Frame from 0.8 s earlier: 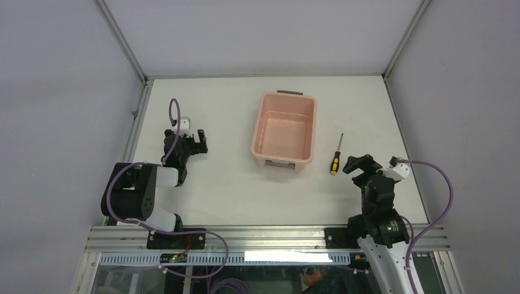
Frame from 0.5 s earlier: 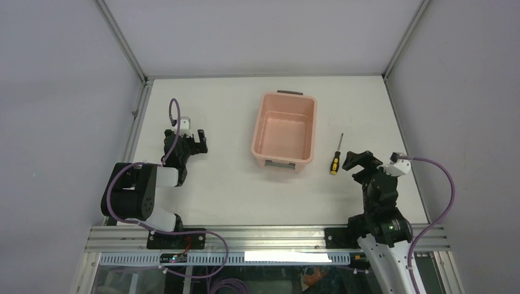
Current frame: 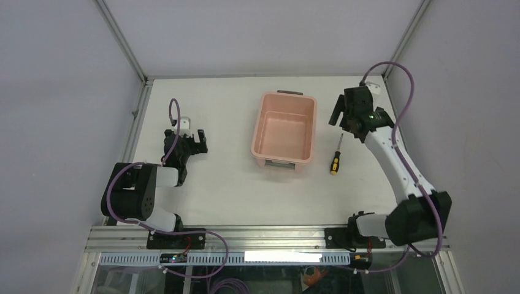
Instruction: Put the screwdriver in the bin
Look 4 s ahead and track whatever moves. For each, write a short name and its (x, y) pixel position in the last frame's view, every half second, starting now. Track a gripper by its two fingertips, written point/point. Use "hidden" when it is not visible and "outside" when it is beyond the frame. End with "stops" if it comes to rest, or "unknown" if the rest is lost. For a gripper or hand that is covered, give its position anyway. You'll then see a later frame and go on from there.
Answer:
screwdriver with black and yellow handle: (337, 154) (337, 154) (347, 121) (323, 99) (305, 123) (291, 143) stops
right gripper: (331, 124)/(344, 130) (326, 160)/(346, 166) (338, 129)/(350, 133) (316, 110)/(323, 114) (297, 133)/(306, 135) (280, 149)/(294, 149) (289, 138)/(313, 140) (327, 151)/(341, 157) (327, 166)/(339, 175)

